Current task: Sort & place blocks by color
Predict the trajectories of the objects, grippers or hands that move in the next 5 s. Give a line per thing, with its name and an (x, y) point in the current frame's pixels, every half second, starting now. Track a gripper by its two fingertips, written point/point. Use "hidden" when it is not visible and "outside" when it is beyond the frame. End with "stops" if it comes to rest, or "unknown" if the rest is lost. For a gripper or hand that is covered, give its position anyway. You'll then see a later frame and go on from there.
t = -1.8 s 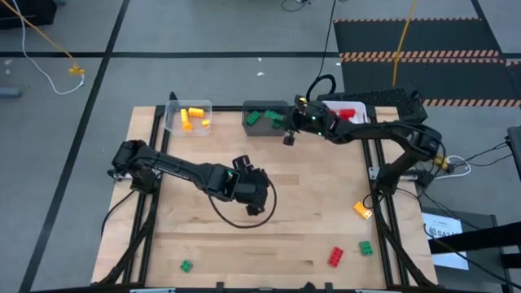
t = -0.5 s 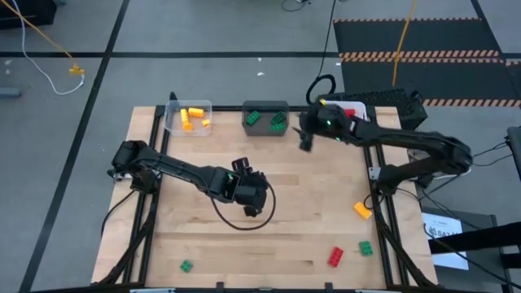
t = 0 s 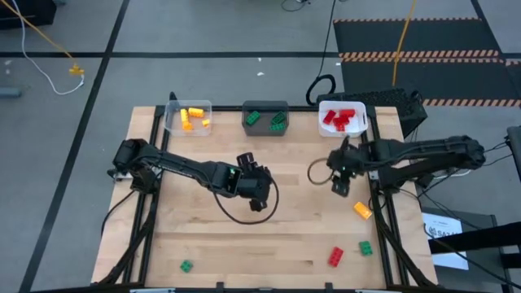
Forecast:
yellow block: (362, 210) (362, 210) (362, 210) (362, 210) hidden (301, 193) (295, 192) (288, 194) (285, 197) (282, 193) (272, 184)
robot's left gripper: (263, 171)/(267, 184) (264, 170)/(267, 184) (264, 170)/(267, 183) (264, 170)/(267, 183) (264, 169)/(268, 183) (274, 172)/(275, 186) (287, 184)/(282, 197) (293, 193)/(287, 206) (288, 194)/(282, 206) (283, 193)/(281, 199) (268, 182)/(266, 188)
robot's right gripper: (331, 179)/(334, 169) (354, 203)/(359, 194) (359, 211)/(364, 201) (359, 213)/(364, 204) (351, 210)/(352, 205) (305, 199)/(305, 192) (290, 199)/(288, 192) (284, 201)/(282, 195) (283, 203)/(280, 197) (283, 204)/(280, 196) (282, 199)/(279, 189)

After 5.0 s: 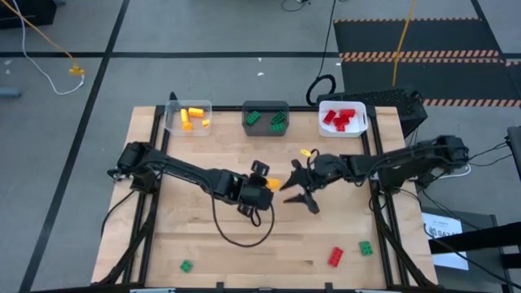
yellow block: (272, 184) (242, 136) (202, 119) (197, 117) (196, 119) stops
robot's left gripper: (268, 182)/(266, 188) (237, 139)/(238, 144) (211, 117)/(214, 122) (197, 110)/(201, 114) (198, 115)/(207, 125) (202, 133)/(210, 147) (215, 174)/(217, 190) (213, 217)/(214, 235) (192, 246)/(198, 264) (181, 259)/(187, 276) (179, 262)/(189, 275)
robot's right gripper: (282, 199)/(279, 189) (287, 206)/(283, 194) (293, 216)/(288, 205) (294, 216)/(289, 205) (294, 216)/(290, 205) (296, 216)/(291, 205) (298, 216)/(294, 205) (297, 212)/(293, 201) (303, 229)/(297, 218) (305, 236)/(299, 224) (305, 235)/(299, 224)

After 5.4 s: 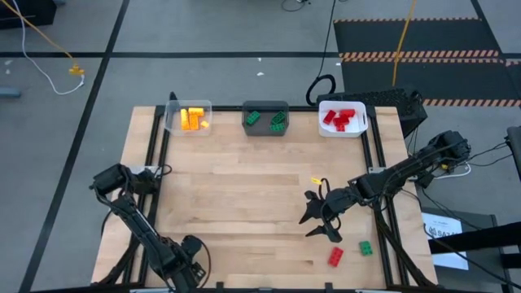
robot's left gripper: (181, 257)/(193, 268) (182, 260)/(194, 271) (188, 261)/(193, 266) (216, 223)/(221, 229) (254, 157)/(258, 163) (256, 114)/(261, 118) (254, 115)/(259, 120) (255, 118)/(260, 125) (254, 117)/(262, 127) stops
robot's right gripper: (305, 235)/(299, 224) (305, 235)/(299, 224) (305, 236)/(300, 225) (306, 236)/(300, 224) (306, 236)/(300, 224) (306, 236)/(299, 224) (303, 231)/(297, 219) (295, 214)/(291, 203) stops

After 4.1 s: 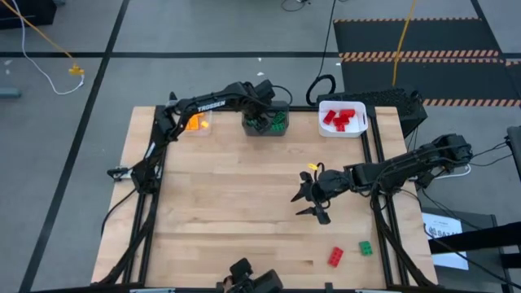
robot's left gripper: (253, 115)/(262, 126) (253, 114)/(263, 127) (260, 120)/(267, 133) (281, 166)/(282, 177) (280, 172)/(281, 184) (275, 172)/(276, 184) (274, 177)/(275, 188) stops
robot's right gripper: (295, 213)/(291, 201) (295, 213)/(291, 202) (298, 210)/(295, 199) (306, 226)/(302, 216) (314, 238)/(311, 228) (319, 261)/(313, 248) (341, 278)/(333, 265) (346, 274)/(338, 263) (340, 263)/(332, 253) (344, 254)/(333, 241) (338, 253)/(334, 248)

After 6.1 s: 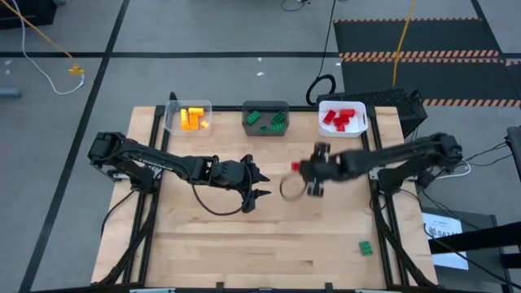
red block: (299, 167) (317, 119) (340, 120) (343, 123) hidden hidden (351, 129) stops
robot's right gripper: (306, 172)/(307, 165) (322, 127)/(325, 122) (342, 123)/(346, 119) (346, 127)/(351, 122) (342, 128)/(350, 118) (339, 158)/(344, 148) (334, 213)/(333, 200) (370, 255)/(362, 241) (369, 256)/(362, 242) (369, 254)/(364, 240) (368, 251)/(362, 237)

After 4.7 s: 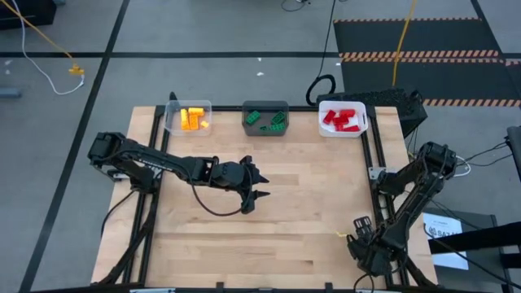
medium green block: hidden hidden (320, 211) (300, 181) (281, 138) (273, 117) (271, 115) (262, 122) stops
robot's left gripper: (269, 182)/(270, 194) (269, 182)/(270, 194) (269, 182)/(270, 193) (266, 183)/(267, 194) (263, 183)/(264, 195) (263, 180)/(264, 192) (263, 180)/(264, 192) (263, 181)/(264, 192) (264, 175)/(265, 186) (269, 171)/(271, 182) (260, 163)/(261, 169)
robot's right gripper: (369, 254)/(363, 240) (367, 248)/(363, 236) (341, 231)/(339, 224) (301, 190)/(300, 184) (282, 132)/(282, 126) (274, 121)/(275, 116) (273, 120)/(274, 113) (268, 123)/(273, 110) (282, 136)/(285, 123) (307, 163)/(309, 152) (320, 170)/(321, 162)

